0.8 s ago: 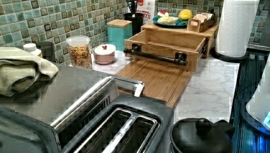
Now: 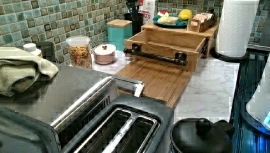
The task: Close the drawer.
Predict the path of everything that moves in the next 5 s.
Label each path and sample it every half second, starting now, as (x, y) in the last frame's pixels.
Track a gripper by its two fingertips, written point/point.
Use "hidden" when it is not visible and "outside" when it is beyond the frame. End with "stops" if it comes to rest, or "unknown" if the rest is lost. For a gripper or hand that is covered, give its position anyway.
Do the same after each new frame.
wooden drawer with black handle: (166, 48) (166, 48) (166, 48) (166, 48) (166, 48) (166, 48) (167, 47) (171, 44) (175, 40) (178, 38) (178, 38)
black robot gripper: (134, 20)/(136, 20) (136, 38)/(138, 38) (138, 53)/(141, 53) (143, 60)/(145, 60) (146, 64)/(148, 64) (147, 65)/(150, 65) (150, 64)/(153, 64) (156, 59)/(158, 59) (161, 54)/(163, 54) (166, 50)/(168, 50) (167, 49)/(169, 49)

